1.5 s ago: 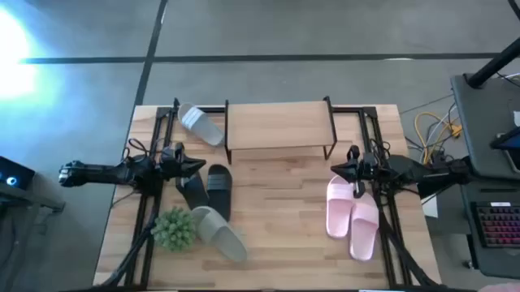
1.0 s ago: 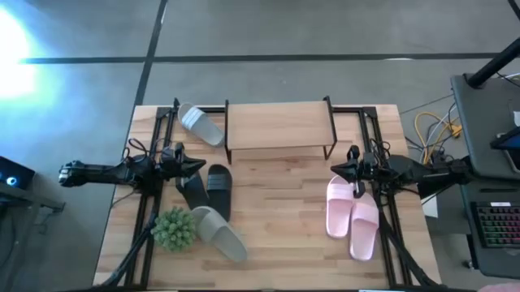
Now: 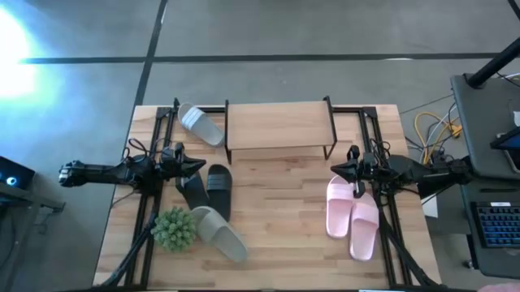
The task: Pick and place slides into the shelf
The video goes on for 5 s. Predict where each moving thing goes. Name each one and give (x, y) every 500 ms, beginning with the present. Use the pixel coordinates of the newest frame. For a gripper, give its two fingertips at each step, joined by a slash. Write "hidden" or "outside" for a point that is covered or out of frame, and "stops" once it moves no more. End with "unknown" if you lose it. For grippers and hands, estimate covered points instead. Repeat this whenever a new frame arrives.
robot's right gripper: (331, 168)/(331, 168) (331, 168)/(331, 168) (331, 168)/(331, 168) (331, 168)/(331, 168) (332, 167)/(331, 167) (343, 152)/(343, 152) (367, 148)/(367, 148) (338, 136)/(338, 135) (328, 127)/(328, 127) (327, 145)/(327, 145) (328, 160)/(335, 152)

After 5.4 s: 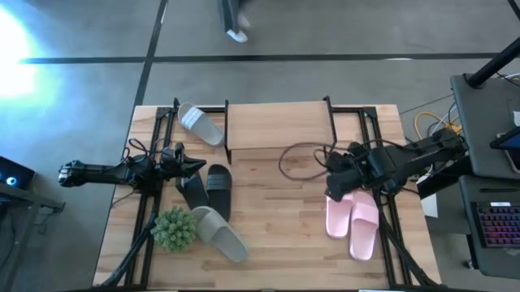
pink slide sandal: (339, 206) (339, 206) (339, 206) (339, 206) (337, 206) (326, 209) (311, 201) (289, 185) (275, 171) (284, 135) (285, 145)
robot's right gripper: (331, 176)/(336, 167) (342, 199)/(346, 190) (346, 203)/(350, 194) (346, 202)/(348, 193) (346, 195)/(349, 187) (341, 187)/(341, 187) (311, 187)/(311, 187) (290, 168)/(290, 167) (274, 142)/(274, 142) (293, 115)/(293, 115) (298, 106)/(298, 105)

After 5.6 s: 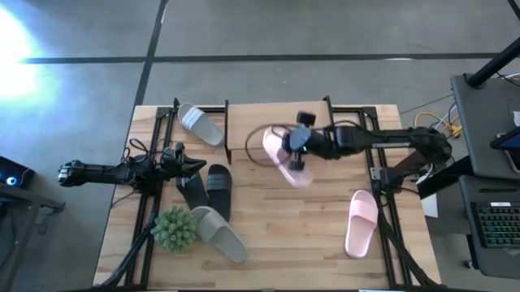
pink slide sandal: (287, 157) (293, 176) (295, 184) (296, 185) (299, 182) stops
robot's right gripper: (287, 140)/(287, 140) (297, 177)/(297, 177) (303, 167)/(303, 167) (303, 175)/(307, 168) (317, 188)/(320, 178) (350, 210)/(353, 202) (364, 214)/(367, 205) (362, 219)/(365, 210) (365, 225)/(368, 215) (361, 222)/(364, 213) (357, 212)/(360, 205)

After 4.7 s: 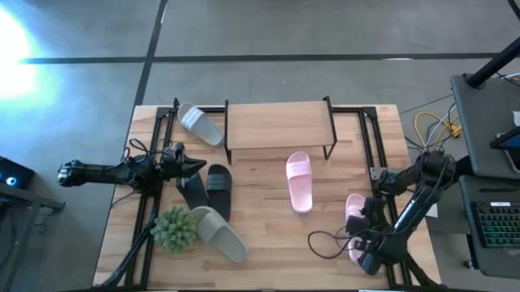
pink slide sandal: (300, 182) (300, 182) (300, 182) (297, 181) (289, 179) stops
pink slide sandal: (357, 229) (356, 222) (336, 204) (323, 188) (317, 180) stops
robot's right gripper: (358, 219)/(361, 211) (356, 205)/(357, 203) (335, 188)/(335, 188) (320, 172)/(320, 172) (314, 165)/(314, 165) (313, 170)/(313, 166) (309, 174)/(311, 167) (316, 180)/(319, 172) (338, 177)/(342, 173) (338, 181)/(339, 181) (328, 176)/(329, 176)

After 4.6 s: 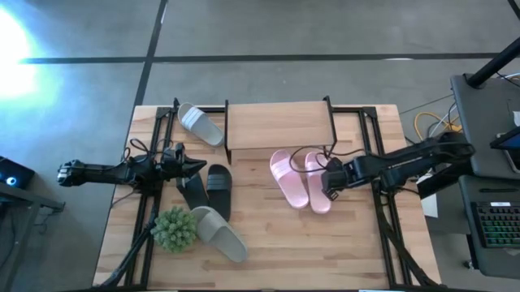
robot's left gripper: (207, 163)/(207, 163) (207, 163)/(207, 163) (207, 163)/(207, 163) (207, 163)/(207, 163) (207, 163)/(207, 163) (198, 147)/(198, 147) (183, 136)/(183, 136) (213, 149)/(213, 149) (226, 171)/(226, 171) (229, 194)/(229, 194) (242, 193)/(242, 193)
robot's right gripper: (336, 181)/(337, 180) (328, 175)/(329, 175) (313, 183)/(313, 182) (287, 183)/(288, 182) (297, 171)/(297, 170) (304, 169)/(305, 168) (299, 166)/(299, 165) (299, 165)/(299, 164) (301, 165)/(301, 165) (300, 171)/(301, 170) (301, 164)/(302, 163)

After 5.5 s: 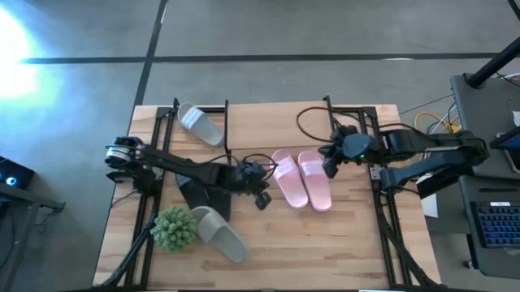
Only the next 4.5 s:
robot's left gripper: (270, 183)/(270, 183) (274, 187)/(274, 187) (275, 177)/(275, 177) (281, 176)/(281, 176) (276, 178)/(276, 178) (274, 186)/(274, 186) (269, 186)/(269, 186) stops
robot's right gripper: (320, 150)/(320, 149) (331, 144)/(332, 143) (331, 145)/(332, 144) (330, 145)/(331, 145) (353, 169)/(354, 168) (345, 196)/(345, 196) (338, 203)/(339, 202) (331, 203)/(331, 203) (326, 195)/(327, 194) (325, 191)/(325, 190)

